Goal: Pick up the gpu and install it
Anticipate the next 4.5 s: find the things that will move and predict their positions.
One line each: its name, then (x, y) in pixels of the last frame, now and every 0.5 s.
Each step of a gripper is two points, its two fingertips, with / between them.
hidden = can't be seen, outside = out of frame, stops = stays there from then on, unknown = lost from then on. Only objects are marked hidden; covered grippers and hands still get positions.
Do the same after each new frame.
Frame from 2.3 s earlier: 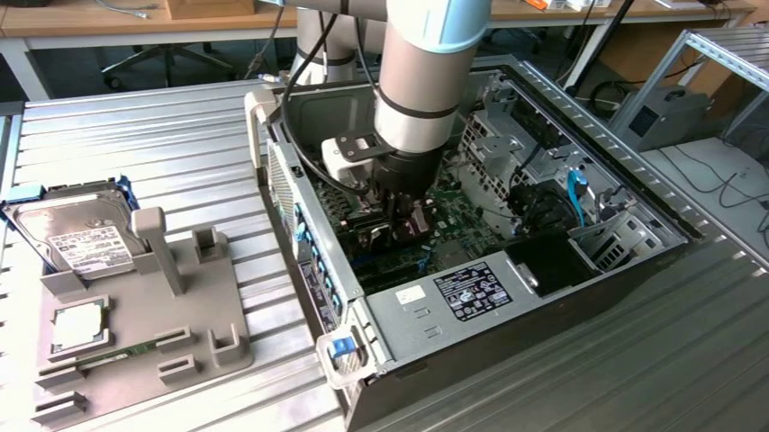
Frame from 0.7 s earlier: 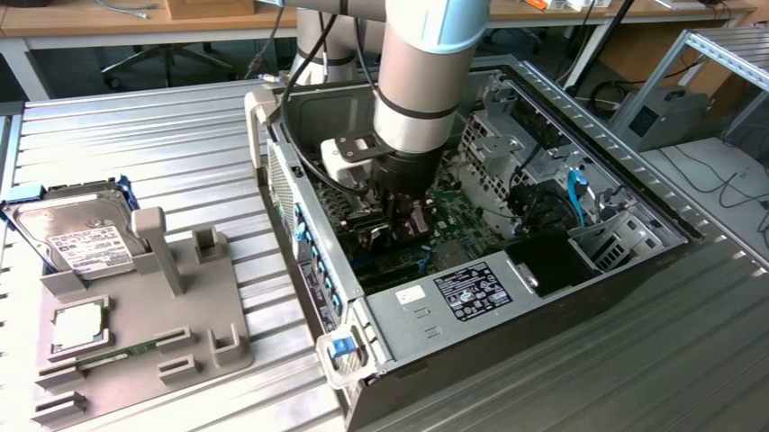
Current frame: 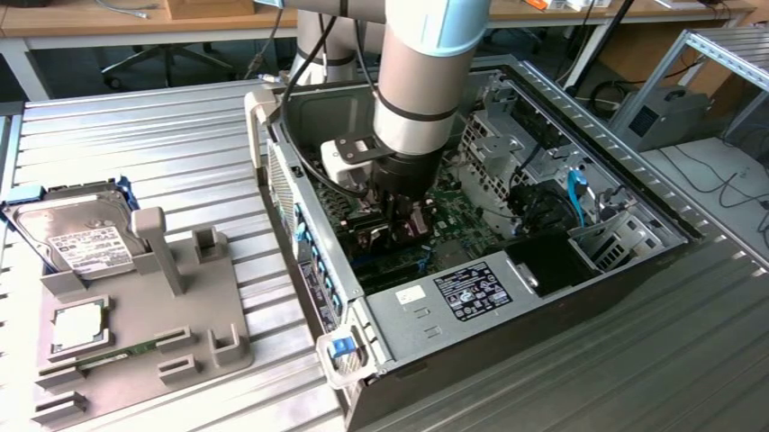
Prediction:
gripper: (386, 233)/(391, 242) (386, 233)/(391, 242) (386, 232)/(391, 242) (382, 224)/(395, 249) (382, 221)/(396, 249) (384, 211)/(399, 240) (386, 203)/(402, 232) (389, 192)/(405, 221) (391, 183)/(407, 213) (398, 199)/(398, 199)

